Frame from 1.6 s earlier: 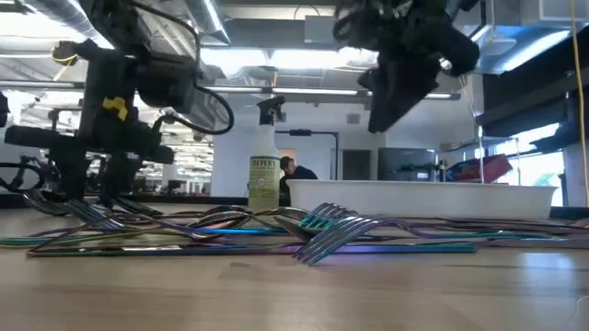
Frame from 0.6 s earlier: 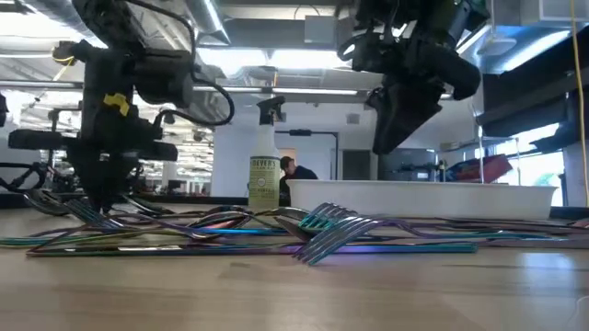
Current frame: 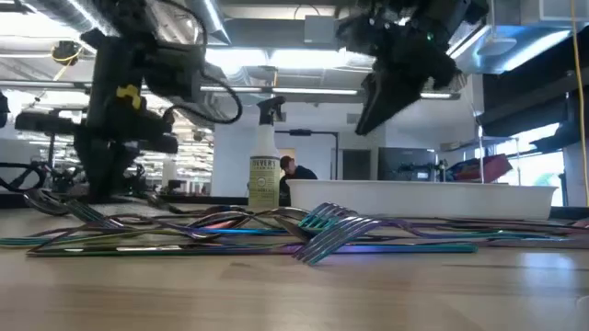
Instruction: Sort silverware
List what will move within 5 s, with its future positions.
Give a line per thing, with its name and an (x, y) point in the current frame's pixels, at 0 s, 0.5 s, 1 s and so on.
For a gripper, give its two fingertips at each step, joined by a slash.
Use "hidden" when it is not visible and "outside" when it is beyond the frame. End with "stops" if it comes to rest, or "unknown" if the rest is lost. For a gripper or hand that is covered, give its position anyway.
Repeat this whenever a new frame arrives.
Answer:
iridescent fork: (121, 199) (191, 134) (260, 70) (288, 20) (292, 8) stops
left gripper: (98, 200)/(103, 200) (173, 145)/(179, 144) (249, 89)/(255, 87) (297, 35)/(301, 31) (286, 5)/(290, 4) (281, 0)/(285, 0) stops
right gripper: (357, 134)/(366, 131) outside outside outside (348, 13)/(350, 0) (325, 26)/(327, 9) (314, 33)/(318, 10) (305, 28)/(309, 6) (295, 21)/(300, 0) (294, 24)/(296, 1) (295, 18)/(298, 6)

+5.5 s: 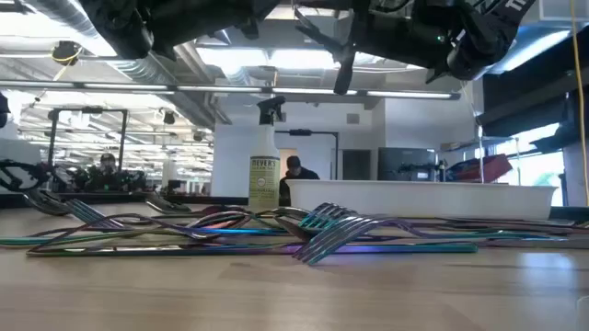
iridescent fork: (294, 5) (296, 5) (296, 5) (297, 5) (299, 5) (303, 5) (322, 42) (346, 88) (366, 133) (375, 157) (370, 152)
left gripper: (285, 0)/(289, 0) (291, 0)/(294, 0) (293, 0)/(296, 0) (292, 0)/(294, 0) (295, 1)/(296, 0) (299, 17)/(300, 7) (291, 46)/(292, 34) (279, 77)/(281, 66) (274, 90)/(275, 77) stops
right gripper: (295, 27)/(296, 2) (297, 34)/(301, 8) (298, 34)/(303, 14) (301, 23)/(303, 14) (304, 17)/(305, 12) (308, 11)/(309, 8) (321, 47)/(324, 44) (336, 93)/(340, 90) (357, 134)/(362, 133) (369, 156)/(374, 156) (361, 152)/(366, 152)

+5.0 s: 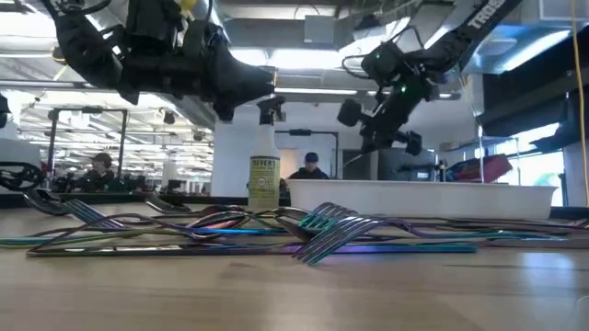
white plastic tray: (421, 200) (399, 200) stops
left gripper: (273, 90)/(273, 75) (274, 89)/(274, 73) (273, 92)/(271, 75) (274, 97)/(271, 83) (273, 104)/(272, 91) (271, 112)/(274, 98) (259, 120)/(265, 114) (173, 155)/(192, 152) (83, 177)/(113, 175) (61, 206)/(92, 204) (74, 203)/(95, 202)
right gripper: (361, 152)/(366, 152) (348, 180)/(354, 181) (346, 184)/(359, 186) (344, 183)/(361, 185) (329, 168)/(343, 163) (296, 131)/(294, 112) (278, 115)/(280, 89) (284, 124)/(288, 99) (285, 126)/(290, 102) (285, 126)/(289, 108) (289, 118)/(290, 101)

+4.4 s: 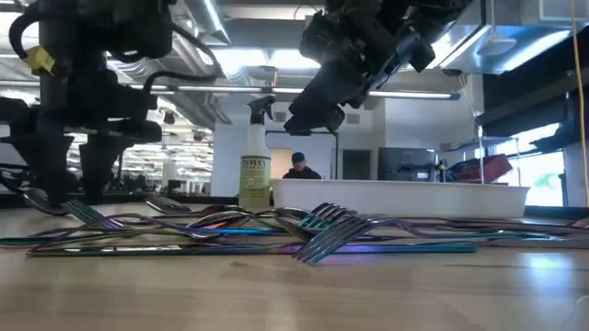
dark metallic spoon: (81, 208) (80, 201) (78, 195) (116, 173) (214, 128) (274, 96) (303, 64) (304, 56) (304, 53) stops
left gripper: (59, 207)/(92, 204) (71, 204)/(94, 202) (84, 201)/(96, 201) (129, 178)/(135, 178) (225, 125)/(230, 123) (283, 79)/(288, 75) (301, 53)/(305, 48) (298, 52)/(302, 47) (298, 50)/(302, 44) (301, 47)/(305, 41) (302, 46)/(306, 40)
right gripper: (284, 128)/(289, 109) (288, 120)/(290, 102) (292, 112)/(290, 95) (316, 105)/(309, 93) (371, 102)/(355, 98) (374, 106)/(363, 95) (334, 84)/(322, 72) (320, 72)/(308, 59) (312, 64)/(301, 52) (314, 72)/(304, 66) (312, 78)/(305, 74)

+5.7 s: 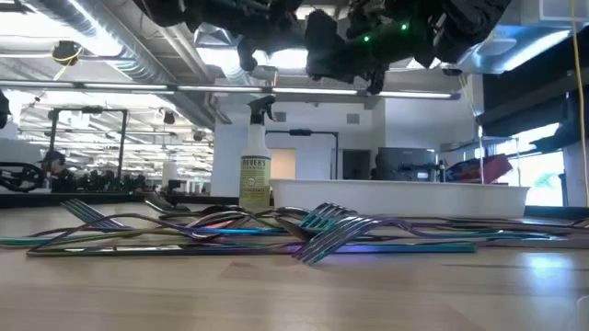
dark metallic spoon: (308, 50) (314, 56) (320, 63) (325, 102) (330, 141) (331, 168) hidden hidden hidden hidden hidden
left gripper: (302, 46)/(306, 37) (282, 55)/(289, 47) (262, 64)/(272, 57) (253, 93)/(260, 88) (246, 119)/(250, 116) (246, 133)/(250, 129) (246, 133)/(250, 129) (246, 133)/(250, 129) (246, 133)/(250, 129) (246, 133)/(250, 129) (222, 145)/(231, 143)
right gripper: (311, 77)/(306, 73) (326, 84)/(321, 79) (341, 90)/(335, 85) (350, 119)/(344, 114) (358, 148)/(353, 144) (365, 175)/(362, 171) (375, 190)/(381, 190) (375, 191)/(381, 191) (371, 192)/(382, 192) (360, 193)/(377, 194) (334, 183)/(345, 180)

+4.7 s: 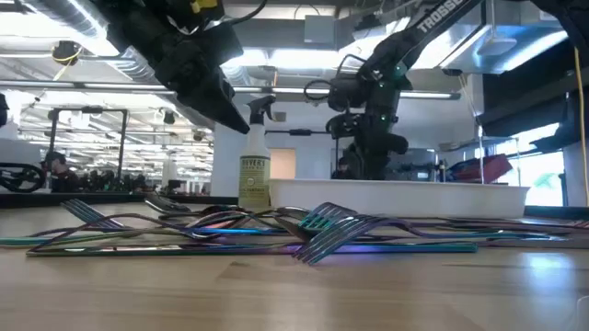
dark metallic spoon: (202, 211) (202, 211) (202, 211) (208, 197) (214, 184) (220, 171) (221, 170) (227, 167) (234, 163) (241, 158) (245, 154)
iridescent purple spoon: (201, 217) (201, 217) (201, 217) (206, 202) (211, 188) (216, 173) (217, 172) (223, 169) (233, 164) (239, 165) (229, 190)
left gripper: (246, 133)/(250, 129) (206, 154)/(218, 153) (182, 188)/(202, 186) (192, 184)/(207, 182) (202, 180)/(213, 178) (212, 177)/(219, 174) (213, 177)/(221, 173) (220, 173)/(227, 170) (231, 167)/(237, 164) (241, 162)/(247, 158) (247, 158)/(253, 154)
right gripper: (359, 193)/(377, 194) (318, 176)/(324, 171) (284, 155)/(290, 156) (286, 141)/(291, 142) (287, 127)/(292, 128) (288, 113)/(294, 114) (280, 111)/(280, 107) (263, 119)/(258, 104) (261, 134)/(255, 120) (275, 146)/(267, 139) (305, 155)/(298, 149)

